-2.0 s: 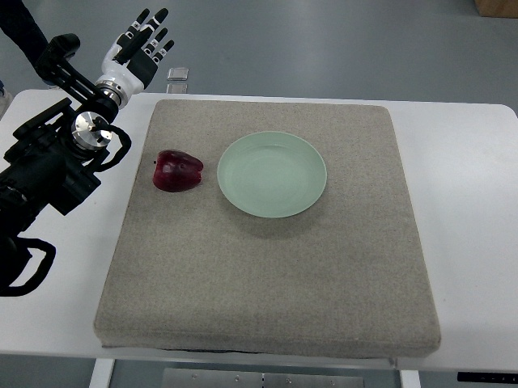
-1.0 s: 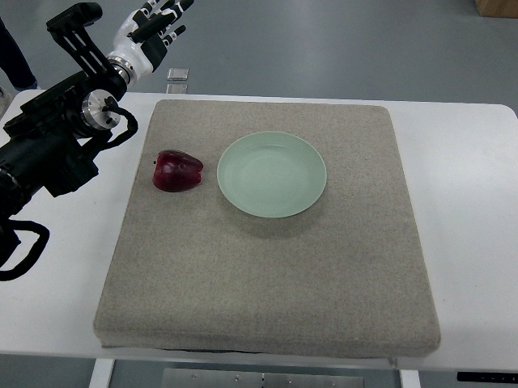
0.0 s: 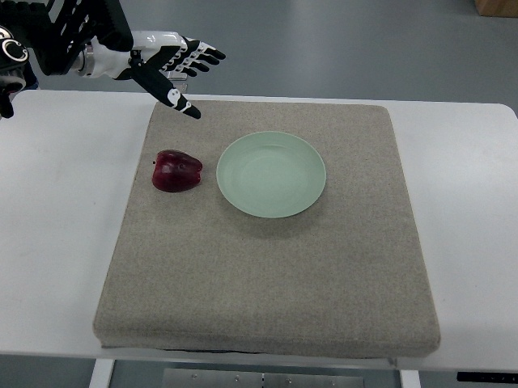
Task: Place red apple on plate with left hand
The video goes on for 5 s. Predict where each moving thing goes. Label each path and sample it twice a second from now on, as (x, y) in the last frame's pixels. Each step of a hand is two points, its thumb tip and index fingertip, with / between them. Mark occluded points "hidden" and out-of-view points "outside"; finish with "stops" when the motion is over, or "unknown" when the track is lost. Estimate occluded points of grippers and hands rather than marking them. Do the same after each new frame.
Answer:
red apple: (177, 171) (177, 171) (177, 171) (177, 171) (177, 171) (177, 170) (177, 169) (180, 167) (179, 165) (199, 132) (250, 161)
black and white robot hand: (198, 116)/(224, 57) (157, 166)/(203, 120) (166, 175)/(209, 131) (173, 187)/(214, 146) (175, 190)/(217, 148) (170, 193)/(211, 152) (168, 192)/(208, 154) (172, 191)/(202, 163) (172, 188)/(202, 161) (193, 156)/(222, 126) (241, 185)/(272, 155)

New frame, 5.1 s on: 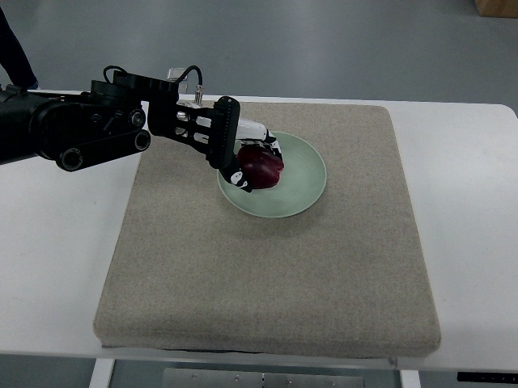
red apple: (259, 167) (262, 171) (258, 165) (255, 159) (254, 154) (253, 149) stops
black and white robot hand: (249, 191)/(282, 160) (253, 194)/(284, 164) (251, 189)/(283, 154) (243, 168)/(273, 127) (233, 141)/(258, 91) (224, 111)/(242, 55) (218, 28)/(191, 0) (212, 0)/(184, 0) (197, 5)/(176, 3) (186, 9)/(171, 6) (183, 7)/(169, 4)

